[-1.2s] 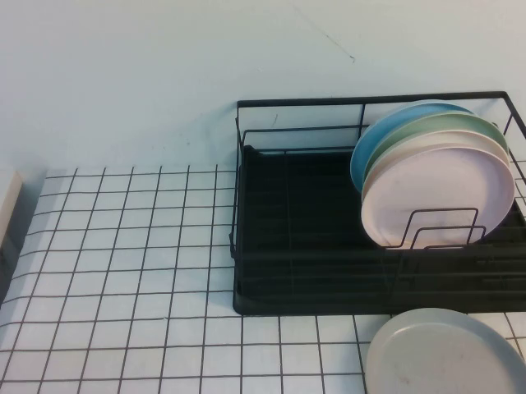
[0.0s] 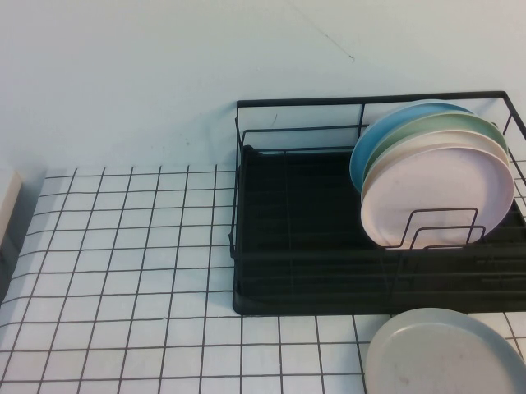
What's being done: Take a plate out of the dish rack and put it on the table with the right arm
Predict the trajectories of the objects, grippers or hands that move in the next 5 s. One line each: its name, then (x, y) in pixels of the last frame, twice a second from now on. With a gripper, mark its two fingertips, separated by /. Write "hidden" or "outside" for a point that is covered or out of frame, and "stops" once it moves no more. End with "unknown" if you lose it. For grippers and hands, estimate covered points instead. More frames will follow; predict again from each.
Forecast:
pale pink plate: (438, 199) (438, 199) (438, 199) (438, 199) (438, 199) (438, 199) (438, 199) (437, 199) (438, 200) (438, 184) (446, 227)
right gripper: outside outside outside outside outside outside (476, 174)/(492, 139) (468, 173)/(479, 142) (471, 167)/(478, 146) (478, 144)/(483, 131) outside

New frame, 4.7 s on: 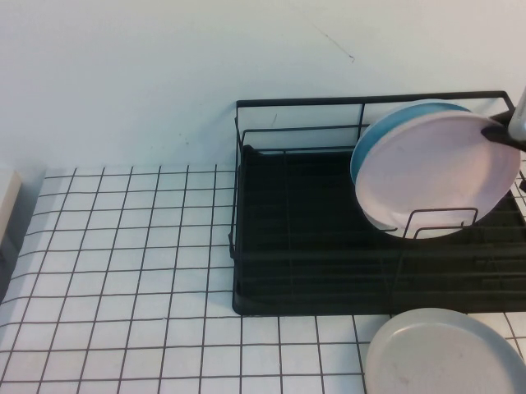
pale pink plate: (438, 172) (451, 264) (459, 329) (457, 353) (454, 365) (452, 367) stops
right gripper: (482, 131)/(487, 120) outside outside (519, 332)/(521, 342) (513, 331)/(515, 342) outside outside outside outside outside outside

